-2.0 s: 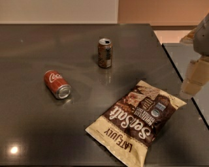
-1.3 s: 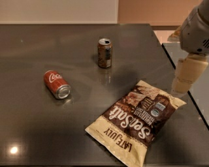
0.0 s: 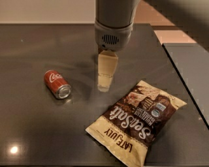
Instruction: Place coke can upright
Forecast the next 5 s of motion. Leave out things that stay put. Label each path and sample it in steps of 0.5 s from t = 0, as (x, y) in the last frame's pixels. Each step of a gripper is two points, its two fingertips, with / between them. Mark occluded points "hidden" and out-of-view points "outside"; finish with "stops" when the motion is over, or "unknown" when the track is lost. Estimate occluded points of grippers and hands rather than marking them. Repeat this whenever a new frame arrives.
robot gripper: (103, 90)/(110, 39) (80, 83)/(102, 39) (64, 80)/(99, 43) (57, 79)/(94, 46) (50, 79)/(88, 49) (43, 80)/(83, 54) (37, 85)/(78, 62) (37, 88)/(73, 67) (44, 87)/(63, 76) (45, 86)/(63, 75) (44, 83)/(61, 72)

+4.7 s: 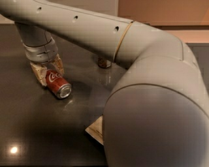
red Coca-Cola can: (58, 84) (56, 80) (53, 76) (50, 70) (51, 67) (57, 68) (60, 69) (62, 70) (63, 73) (64, 75) (65, 77)
robot gripper: (45, 85)/(62, 75) (43, 82)/(60, 71) (39, 76)/(53, 66) (37, 71)/(47, 61) (40, 68)/(47, 57) (47, 68)/(53, 57) (53, 70)/(58, 58) (56, 72)/(62, 59) (57, 74)/(63, 61) (58, 77)/(64, 63) (59, 79)/(65, 65)

